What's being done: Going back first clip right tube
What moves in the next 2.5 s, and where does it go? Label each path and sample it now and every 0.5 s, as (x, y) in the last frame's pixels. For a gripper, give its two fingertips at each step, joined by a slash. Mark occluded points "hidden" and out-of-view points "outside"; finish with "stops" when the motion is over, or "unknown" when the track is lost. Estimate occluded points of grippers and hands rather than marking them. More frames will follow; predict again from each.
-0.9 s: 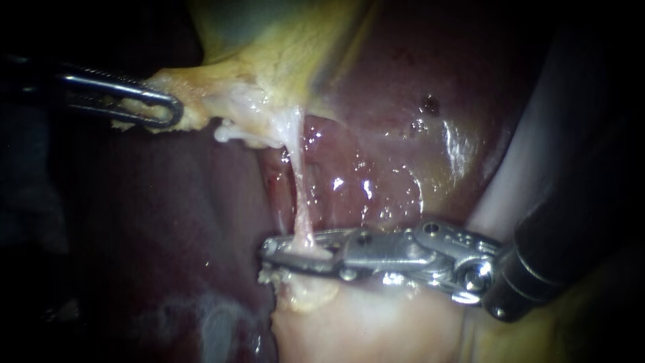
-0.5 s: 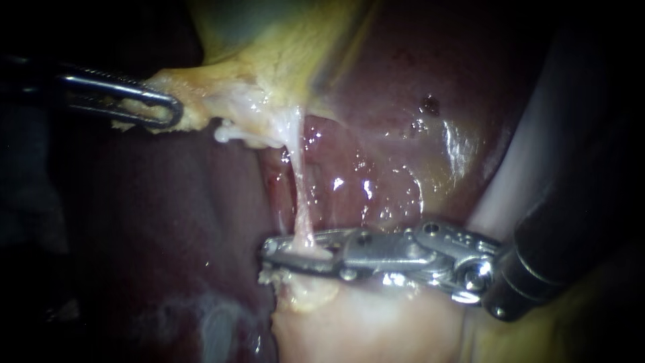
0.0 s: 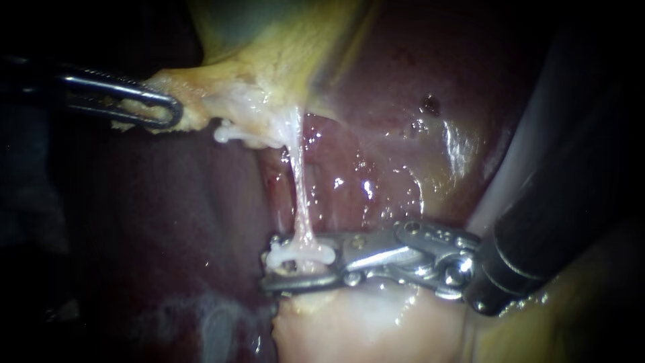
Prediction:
white surgical clip: (300, 254) (307, 251) (311, 249) (313, 250) (318, 254) (321, 256)
left gripper: (182, 112)/(178, 107) (182, 112)/(178, 107) (182, 112)/(178, 107) (184, 113)/(180, 108) (196, 117)/(192, 111) (204, 119)/(200, 113)
right gripper: (272, 241)/(261, 285) (282, 237)/(270, 285) (310, 208)/(303, 260) (358, 178)/(351, 237) (374, 174)/(370, 234) (384, 172)/(382, 233)

